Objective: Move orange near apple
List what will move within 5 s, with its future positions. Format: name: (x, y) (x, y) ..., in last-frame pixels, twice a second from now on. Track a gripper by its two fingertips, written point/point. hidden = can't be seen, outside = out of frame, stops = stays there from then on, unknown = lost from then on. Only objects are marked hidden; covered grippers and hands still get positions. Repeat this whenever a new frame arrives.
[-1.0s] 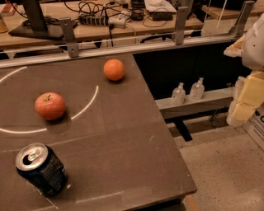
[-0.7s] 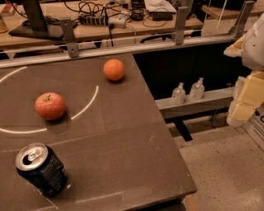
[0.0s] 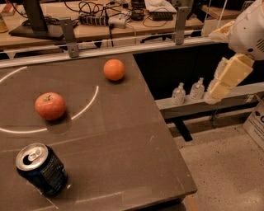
orange: (114, 70) (114, 70) (114, 70) (114, 70) (114, 70) (114, 70) (114, 70) (114, 70) (114, 70) (112, 70) (106, 68)
robot gripper: (208, 100)/(210, 36) (180, 89)/(192, 35) (169, 85)/(185, 34) (160, 83)/(178, 33) (141, 86)/(158, 42) (128, 90)/(143, 50) (118, 89)/(131, 50) (113, 86)/(125, 51) (109, 83)/(118, 56) (111, 76)/(116, 60) (106, 73)/(111, 57)

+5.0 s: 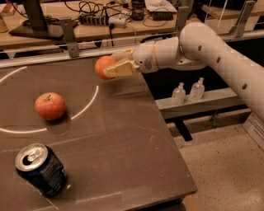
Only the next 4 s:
orange: (106, 68) (97, 76) (91, 85) (89, 93) (86, 101) (85, 101) (85, 99) (88, 101) (91, 102)
robot gripper: (106, 73)/(111, 57) (98, 80)/(100, 64) (94, 88)/(94, 72) (91, 96)/(90, 80) (89, 105)/(86, 88) (90, 109)/(89, 86) (97, 113)/(98, 75) (107, 102)/(113, 62) (121, 86)/(133, 45)

